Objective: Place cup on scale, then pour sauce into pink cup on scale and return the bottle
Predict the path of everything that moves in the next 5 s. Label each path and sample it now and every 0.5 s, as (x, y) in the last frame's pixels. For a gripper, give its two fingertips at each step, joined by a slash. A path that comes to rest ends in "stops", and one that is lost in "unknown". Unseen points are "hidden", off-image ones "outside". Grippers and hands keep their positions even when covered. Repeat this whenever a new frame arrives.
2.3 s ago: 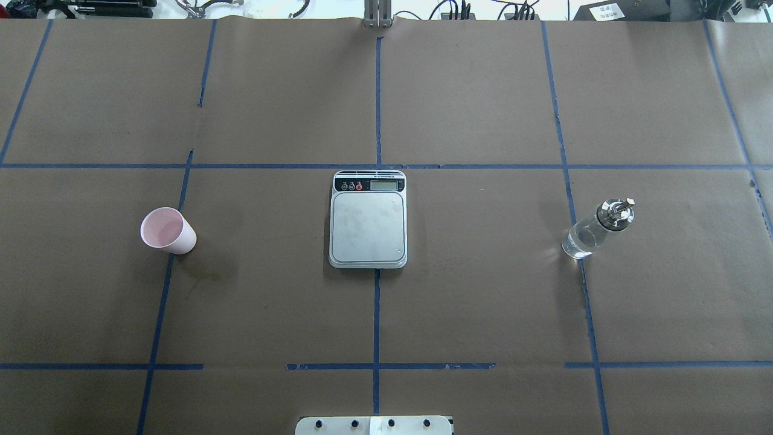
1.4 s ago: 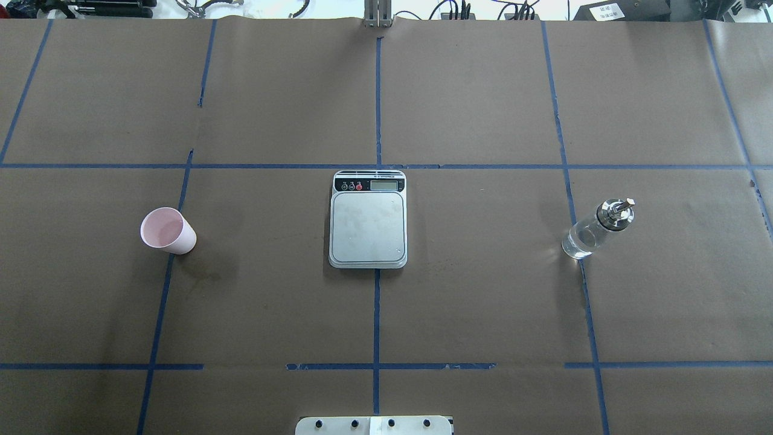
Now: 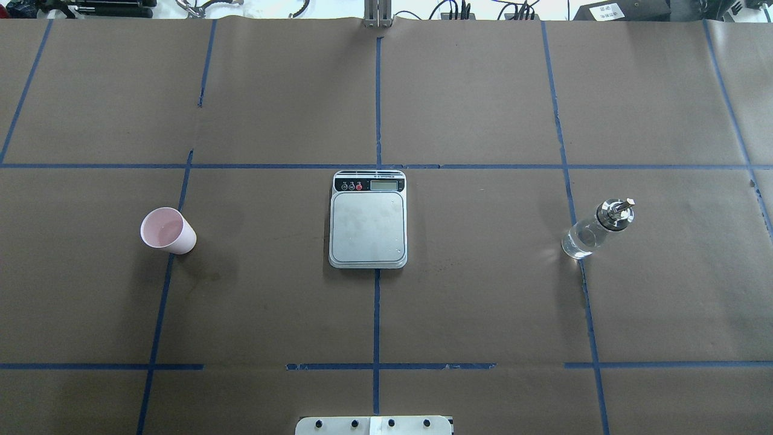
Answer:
pink cup: (168, 231) (168, 231) (168, 231) (169, 231) (179, 234) (223, 230) (284, 222) (345, 213) (366, 210) stops
left gripper: outside outside (134, 197)/(132, 190) (159, 236)/(157, 229) (165, 238)/(164, 230) (209, 230)/(209, 222) (273, 220)/(275, 213) (337, 210)/(341, 203) (359, 207)/(364, 199) (355, 199)/(362, 190) (253, 167)/(261, 156)

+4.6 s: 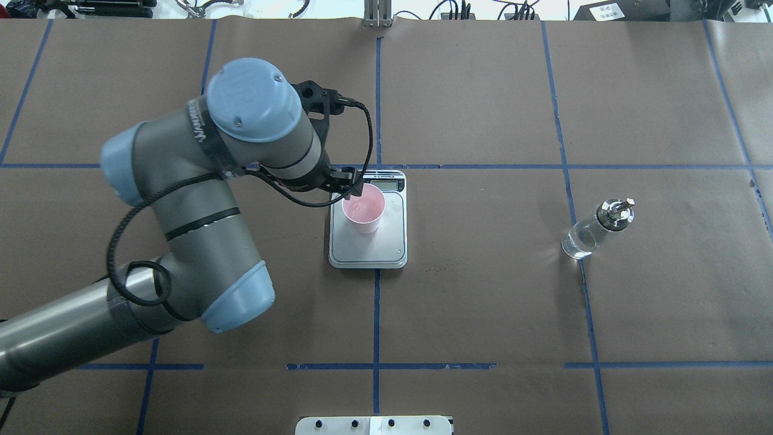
left gripper: (354, 195)/(361, 186) (214, 157)/(223, 145) outside outside outside outside outside outside outside outside outside
right gripper: outside outside outside outside (602, 209)/(653, 205) (618, 205)/(673, 197) (610, 216)/(668, 203) (603, 225)/(660, 211) (594, 228)/(648, 216) (581, 226)/(633, 217) (577, 226)/(630, 220)

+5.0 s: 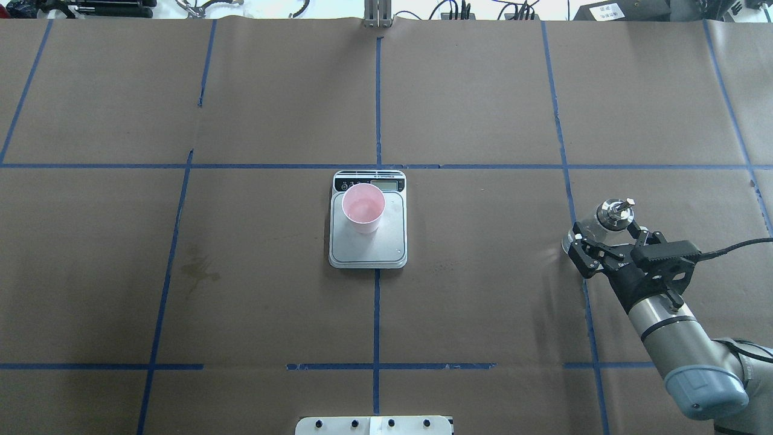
clear glass bottle with metal spout: (597, 230) (597, 230) (595, 228) (594, 224) (578, 212) (560, 195) (547, 182) (493, 168) (469, 156) (467, 161) (453, 171)
right gripper: (576, 226)/(629, 220) (569, 225)/(626, 223) (570, 222)/(619, 224) (573, 216)/(616, 220) (556, 203)/(604, 207) (536, 185)/(587, 188) (522, 174)/(572, 176) (474, 165)/(517, 154) (463, 161)/(487, 137) (464, 164)/(473, 140) (452, 175)/(456, 151)

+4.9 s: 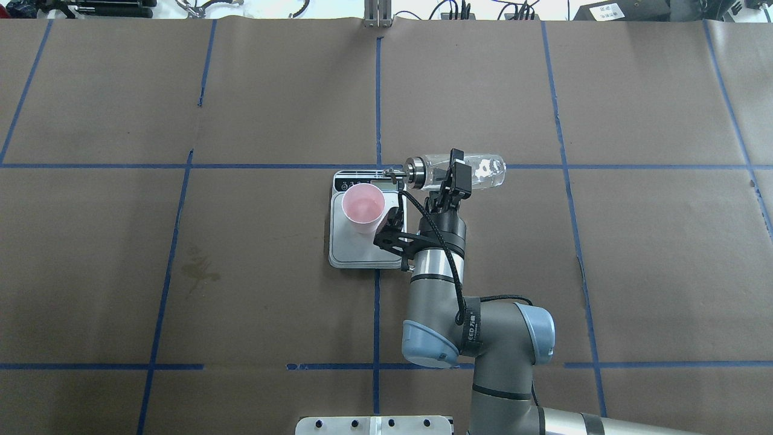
right gripper: (453, 175)/(457, 151) (449, 175)/(453, 150) (446, 174)/(449, 149) (442, 174)/(446, 149) stops

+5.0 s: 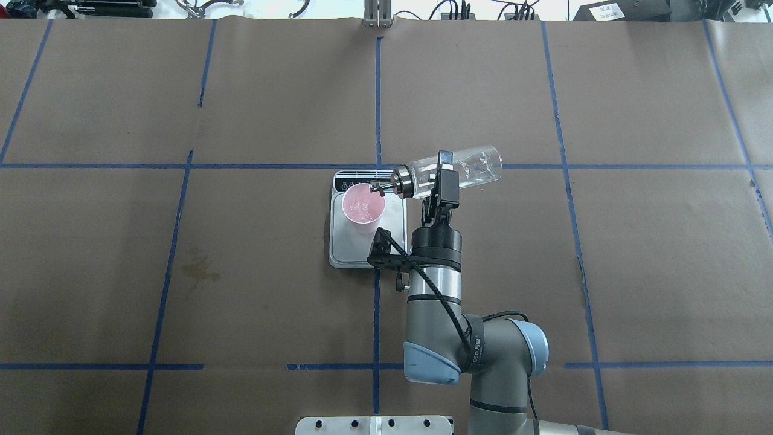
clear glass bottle with metal spout: (447, 173) (442, 172) (444, 167) (446, 162) (476, 146) (518, 151) (556, 166) (566, 179) (564, 190) stops
right gripper: (440, 176)/(446, 152) (434, 175)/(447, 150) (432, 170)/(455, 146) (430, 165)/(464, 141) (457, 145)/(497, 135) (497, 146)/(538, 143) (536, 160)/(577, 163) (546, 172)/(587, 177) (545, 182)/(590, 188) stops

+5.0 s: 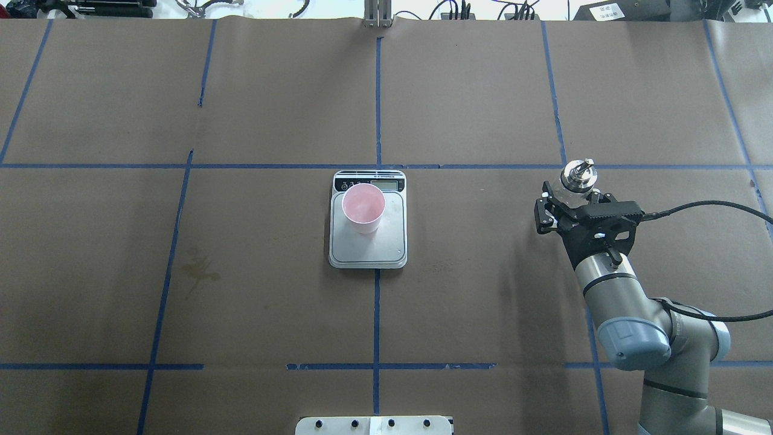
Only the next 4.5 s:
right gripper: (546, 185)/(591, 192) (544, 188)/(594, 185) (543, 188)/(595, 185) (541, 186)/(595, 182) (537, 195)/(593, 189) (538, 215)/(594, 207) (554, 240)/(608, 230) (594, 245)/(648, 233) (641, 207)/(700, 187) (715, 171)/(757, 153)

